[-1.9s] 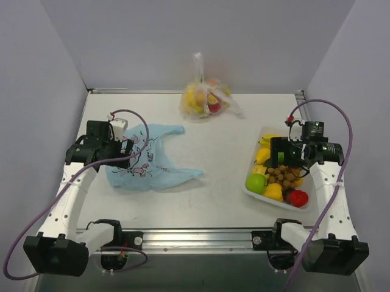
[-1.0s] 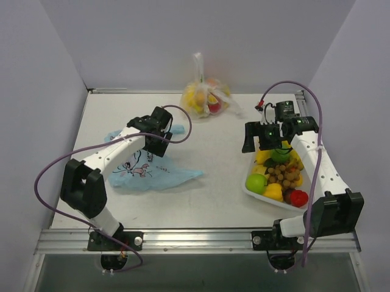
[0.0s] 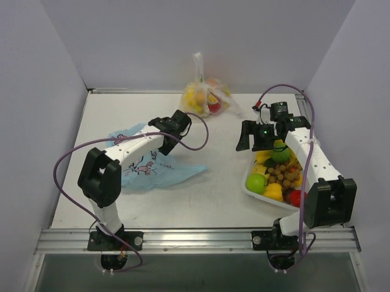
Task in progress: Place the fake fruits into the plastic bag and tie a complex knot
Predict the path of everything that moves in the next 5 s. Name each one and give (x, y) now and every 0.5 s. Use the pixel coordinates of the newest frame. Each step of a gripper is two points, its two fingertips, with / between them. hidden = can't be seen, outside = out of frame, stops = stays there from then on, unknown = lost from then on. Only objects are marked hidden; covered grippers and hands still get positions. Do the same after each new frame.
light blue plastic bag: (151, 159) (154, 159) (165, 149) (177, 151) (176, 150) (175, 147) (178, 145) (176, 145) (164, 144) (163, 145) (168, 144)
robot's left gripper: (151, 142)/(159, 150) (152, 150)/(152, 150) (158, 122)/(158, 122) (170, 135)/(170, 135) (174, 127)/(174, 127) (168, 120)/(168, 120) (169, 117)/(169, 117) (166, 115)/(166, 115) (147, 118)/(147, 118) (150, 118)/(150, 118) (154, 115)/(154, 115)
robot's right gripper: (237, 150)/(252, 150) (236, 146)/(249, 147) (223, 130)/(236, 135) (209, 131)/(226, 136) (193, 138)/(209, 141) (209, 126)/(223, 129) (208, 137)/(218, 143) (188, 141)/(198, 144) (221, 115)/(222, 115) (199, 148)/(210, 150) (186, 142)/(195, 140)

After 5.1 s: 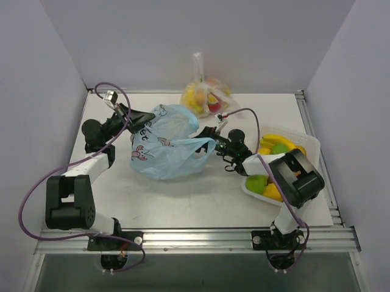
light blue plastic bag: (169, 144) (167, 143) (181, 131) (182, 152) (177, 161) (174, 164) (176, 163) (179, 164) (180, 155) (175, 164) (180, 161)
robot's left gripper: (154, 114)/(154, 114) (154, 113)/(154, 113) (148, 113)/(148, 113) (153, 150)/(153, 150) (147, 110)/(160, 118) (164, 145)/(179, 150) (184, 142)/(197, 144) (192, 147)/(201, 151) (183, 127)/(183, 127) (177, 153)/(177, 153) (174, 135)/(174, 135)
robot's right gripper: (183, 143)/(192, 142) (184, 140)/(184, 141) (224, 124)/(225, 124) (217, 146)/(219, 146) (216, 149)/(217, 149) (211, 151)/(212, 151) (212, 152)/(213, 152) (213, 153)/(214, 153) (221, 149)/(237, 152) (242, 157)/(261, 149) (260, 177)/(277, 169)

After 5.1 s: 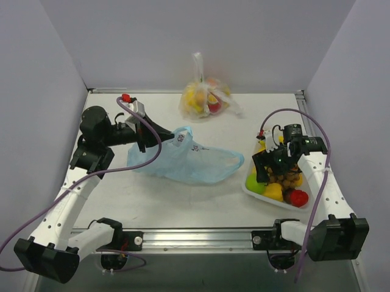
light green apple: (256, 183) (255, 184) (258, 170) (234, 158) (205, 156) (200, 166) stops
dark green round fruit: (280, 154) hidden hidden hidden hidden hidden (279, 155) (279, 155) (279, 153) (258, 143) (201, 149)
robot's left gripper: (174, 134)/(174, 134) (174, 133)/(174, 133) (173, 132)/(173, 132) (175, 130)/(175, 130) (174, 126)/(174, 126) (172, 124)/(172, 124) stops
robot's right gripper: (258, 181)/(275, 172) (252, 189)/(266, 180) (255, 181)/(268, 174) (232, 159)/(243, 148) (199, 161)/(210, 151) (207, 155)/(224, 144) (273, 145)/(294, 139) (271, 157)/(292, 156) (270, 155)/(287, 154) (253, 135)/(267, 130) (198, 157)/(208, 150)

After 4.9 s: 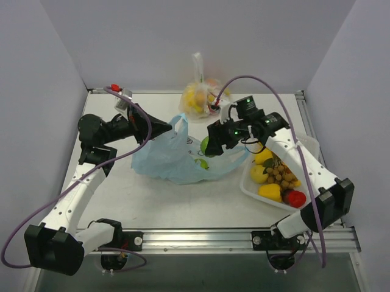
light blue plastic bag: (182, 155) (180, 155) (178, 155) (178, 155) (178, 155) (178, 155) (178, 155) (178, 155) (177, 153) (174, 152) (164, 151)
light green apple: (200, 167) (199, 166) (197, 164) (197, 164) (197, 164) (197, 164) (197, 164) (197, 164) (197, 164) (196, 163) (185, 155)
yellow banana bunch: (281, 148) hidden hidden (281, 148) (281, 148) (282, 147) (290, 148) (295, 134) (245, 133) (203, 142) (166, 160)
robot's left gripper: (172, 125)/(172, 125) (172, 126)/(172, 126) (170, 126)/(170, 126) (170, 126)/(170, 126) (170, 126)/(170, 126) (170, 127)/(170, 127) (170, 127)/(170, 127) (170, 126)/(170, 126) (168, 121)/(168, 121) (166, 117)/(166, 117) (156, 118)/(156, 118)
robot's right gripper: (207, 152)/(217, 144) (181, 161)/(192, 154) (181, 155)/(196, 150) (259, 142)/(277, 132) (270, 151)/(281, 134) (264, 148)/(269, 137) (274, 141)/(277, 135) (284, 111)/(291, 106) (251, 104)/(258, 106) (205, 120)/(213, 119) (169, 132)/(184, 134)

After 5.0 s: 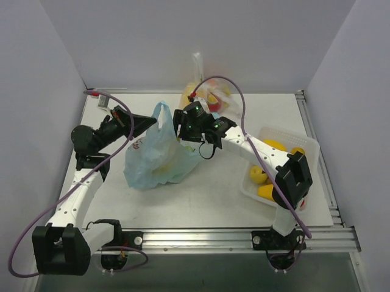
light green apple: (184, 155) (182, 154) (182, 154) (182, 154) (182, 154) (182, 154) (182, 154) hidden hidden (188, 163) (188, 163)
yellow banana bunch: (163, 162) (151, 172) (151, 173) (151, 173) (151, 173) (151, 173) (151, 173) (151, 173) (149, 175) stops
brown longan cluster: (280, 175) (280, 175) (280, 175) (281, 175) (280, 152) (257, 114) (209, 129) (183, 146) hidden (184, 162) (183, 164)
orange mango: hidden (292, 179) (292, 179) (292, 179) (285, 172) (284, 171) (284, 171) hidden hidden (284, 171) (284, 171)
robot's left gripper: (155, 118)/(155, 118) (155, 123)/(155, 123) (158, 127)/(158, 127) stops
robot's right gripper: (169, 134)/(185, 137) (227, 123)/(250, 117) (272, 167)/(291, 159) (270, 178)/(284, 174) (284, 153)/(288, 152) (260, 115)/(263, 114) (197, 119)/(200, 117) (182, 154)/(184, 151) (168, 174)/(175, 161) (206, 148)/(219, 132) (255, 172)/(273, 164)

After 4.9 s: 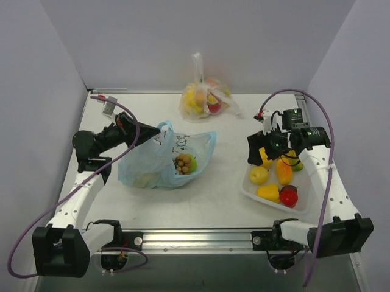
yellow apple: (258, 175) (258, 175) (259, 174) (236, 144) hidden hidden hidden hidden hidden hidden hidden
white plastic basket: (280, 169) (280, 169) (280, 169) (280, 169) (280, 169) (280, 169) (280, 169) (280, 169) (288, 168) (306, 160) (310, 158)
yellow pear: (263, 158) (263, 158) (263, 158) (263, 158) hidden (263, 158) (263, 158) (263, 158) (270, 161) (284, 161) (288, 161)
yellow bell pepper: (269, 192) (269, 192) (269, 192) (269, 192) (269, 192) (269, 192) (269, 192) (269, 192) (273, 191) (293, 184) (299, 182)
yellow mango: hidden (273, 148) hidden (273, 148) (273, 148) hidden hidden (273, 148) (278, 150) (284, 146) (286, 145)
orange mango: (284, 171) (284, 171) (284, 171) (284, 171) hidden (284, 171) (284, 171) (284, 171) (289, 170) (299, 158) (302, 155)
green-orange papaya: (295, 158) (295, 158) (295, 158) (295, 158) (295, 158) hidden hidden (295, 158) hidden hidden (310, 141)
robot's right gripper: (249, 161)/(266, 152) (256, 176)/(273, 170) (254, 180)/(268, 177) (250, 144)/(264, 138) (177, 150)/(187, 139) (176, 163)/(189, 149) (236, 147)/(258, 144) (244, 148)/(263, 150) (260, 153)/(265, 153) (268, 150)/(289, 146) (225, 134)/(242, 129)

